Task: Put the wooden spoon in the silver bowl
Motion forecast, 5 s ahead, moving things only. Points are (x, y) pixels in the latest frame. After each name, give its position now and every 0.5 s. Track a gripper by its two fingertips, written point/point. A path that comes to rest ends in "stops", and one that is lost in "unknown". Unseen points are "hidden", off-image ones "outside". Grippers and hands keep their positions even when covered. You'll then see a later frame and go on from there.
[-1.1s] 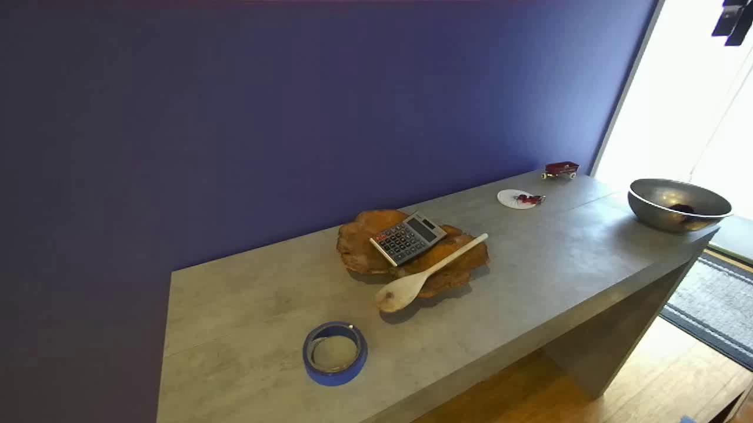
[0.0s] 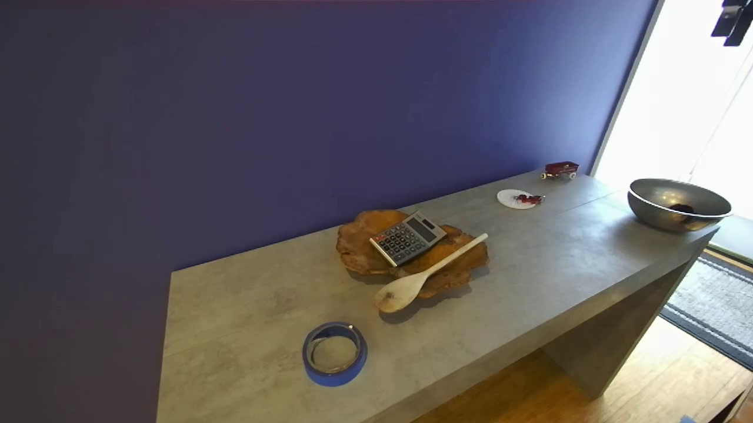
wooden spoon: (425, 275) (425, 275) (425, 275) (425, 275) (425, 275) (425, 275) (425, 275) (420, 267) (414, 257) (434, 227) (464, 188)
gripper: (731, 47)/(719, 39) (636, 97)/(639, 100) (564, 144)/(575, 156) (521, 153)/(533, 168) (454, 215)/(475, 238) (444, 220)/(466, 243) (432, 243)/(457, 270) (431, 251)/(448, 269) (433, 259)/(437, 264) (453, 206)/(456, 210) (478, 188)/(482, 193)

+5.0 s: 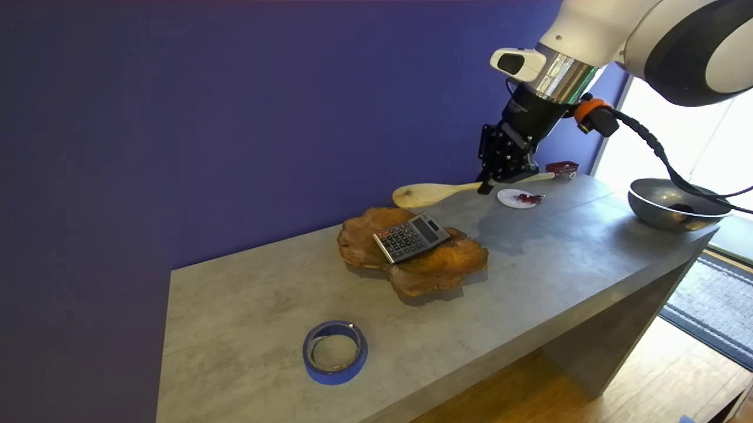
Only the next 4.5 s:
wooden spoon: (464, 188) (502, 190) (538, 175) (547, 180) (637, 155) (689, 141) (705, 148) (704, 164) (703, 181) (705, 191)
gripper: (478, 188)/(482, 193) (517, 192)/(520, 195) (547, 179)/(550, 182) (557, 185)/(560, 188) (646, 155)/(652, 157) (730, 133)/(736, 134) (734, 141)/(740, 143) (736, 172)/(742, 174) (724, 179)/(729, 180) (721, 185)/(721, 185)

